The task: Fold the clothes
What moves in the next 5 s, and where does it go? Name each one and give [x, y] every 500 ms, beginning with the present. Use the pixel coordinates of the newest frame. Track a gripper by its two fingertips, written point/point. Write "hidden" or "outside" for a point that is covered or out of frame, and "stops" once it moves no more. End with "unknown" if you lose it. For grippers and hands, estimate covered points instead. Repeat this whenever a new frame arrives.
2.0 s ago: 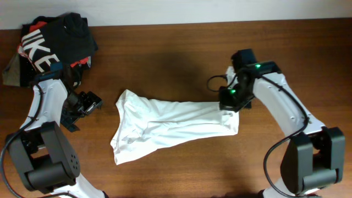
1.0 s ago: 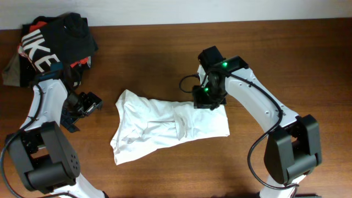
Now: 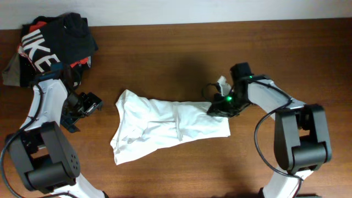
white T-shirt: [165, 125] [172, 123] [174, 123] [174, 123] [174, 123] [174, 123] [174, 123] [174, 123] [169, 124] [160, 124] [152, 117]
robot's left gripper: [79, 129]/[98, 110] [89, 123]/[110, 107] [88, 123]/[110, 108] [88, 123]/[110, 108] [88, 123]/[110, 107] [89, 123]/[111, 108] [98, 120]/[122, 108] [109, 117]/[130, 107] [135, 120]/[152, 113] [117, 122]/[117, 122] [126, 105]/[127, 105]
robot's right gripper: [208, 113]/[210, 113] [211, 98]/[215, 100] [190, 109]/[194, 110] [198, 129]/[198, 129] [223, 116]/[228, 118] [240, 79]/[264, 86] [302, 81]/[326, 98] stops

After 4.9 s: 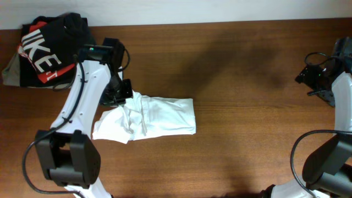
white T-shirt: [147, 117] [169, 117] [181, 119] [188, 121] [190, 119] [191, 118] [191, 118] [191, 118] [191, 118] [192, 118] [194, 120]
robot's left gripper: [120, 106]/[121, 106] [162, 101]/[162, 101] [182, 106]/[185, 106] [195, 116]/[203, 117] [184, 107]/[196, 108] [196, 105]/[201, 106] [215, 122]/[217, 123] [120, 80]/[148, 78] [135, 115]/[159, 114] [162, 124]/[182, 125] [199, 141]/[199, 141]

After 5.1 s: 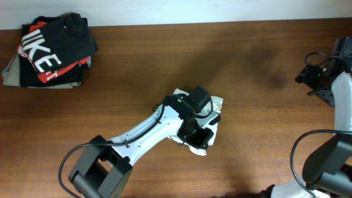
white T-shirt: [195, 120] [195, 125] [194, 126] [195, 127] [195, 127] [195, 127] [185, 114] [148, 75] [86, 38] [57, 36] [48, 40]
robot's left gripper: [205, 147]/[205, 147] [223, 131]/[235, 141] [208, 116]/[210, 117] [223, 121]/[223, 121] [147, 87]/[173, 90] [148, 102]/[169, 103] [175, 114]/[185, 115] [132, 62]/[133, 62] [73, 17]/[74, 17] [32, 37]/[33, 37] [25, 31]/[25, 31]

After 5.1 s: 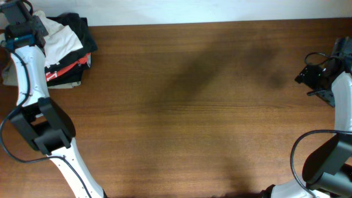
robot's left gripper: [23, 25]/[23, 25] [14, 25]/[14, 25] [20, 33]/[20, 33] [63, 31]/[64, 31] outside outside stops
robot's right gripper: [302, 81]/[326, 98] [302, 81]/[326, 98] [302, 81]/[326, 98] [302, 81]/[326, 98] [284, 80]/[305, 98] [296, 90]/[326, 103] [252, 112]/[281, 109] [250, 117]/[279, 109] [250, 117]/[278, 109] [241, 121]/[266, 119] [241, 121]/[266, 119]

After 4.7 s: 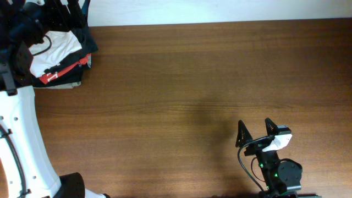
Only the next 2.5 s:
robot's left gripper: outside outside [100, 110]/[129, 113] [93, 125]/[121, 124] [89, 127]/[118, 125] [89, 127]/[118, 125]

